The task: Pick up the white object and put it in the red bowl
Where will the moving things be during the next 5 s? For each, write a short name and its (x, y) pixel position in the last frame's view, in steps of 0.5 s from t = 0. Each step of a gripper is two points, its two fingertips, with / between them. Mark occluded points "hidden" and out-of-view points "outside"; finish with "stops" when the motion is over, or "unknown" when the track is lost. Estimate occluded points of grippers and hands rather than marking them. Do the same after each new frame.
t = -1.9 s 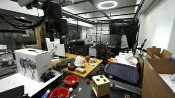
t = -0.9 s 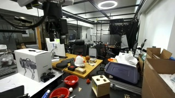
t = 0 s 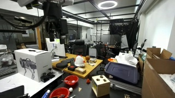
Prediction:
gripper: (63, 44)/(53, 41) (71, 53)/(62, 50) (80, 64)/(73, 60) (84, 68)/(77, 64) (82, 75)/(76, 71) (80, 78)/(74, 74) (78, 79)/(71, 75) (74, 83)/(68, 78) (73, 85)/(67, 81) (71, 87)/(66, 83) (71, 91)/(66, 87)

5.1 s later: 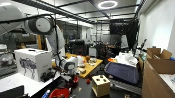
small white ball: (71, 90) (71, 90) (71, 90) (71, 90) (71, 90) (71, 90) (71, 90) (71, 90) (71, 89) (73, 86) hidden
gripper: (72, 91)/(66, 87) (73, 89)/(68, 85) (72, 91)/(67, 87) (74, 91)/(69, 87) (75, 90)/(70, 86) (75, 91)/(70, 87) (74, 91)/(69, 87) (73, 92)/(69, 88) (72, 92)/(70, 90) (74, 87)/(72, 85) (78, 80)/(76, 78)

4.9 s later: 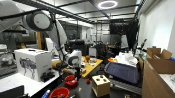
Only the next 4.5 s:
gripper: (78, 81)/(76, 79) (77, 76)/(74, 75) (74, 77)/(72, 75) (74, 78)/(70, 75) (77, 77)/(72, 73) (78, 75)/(72, 71) (69, 73)/(64, 67) (57, 74)/(53, 67) (47, 70)/(43, 63) (48, 69)/(43, 63)

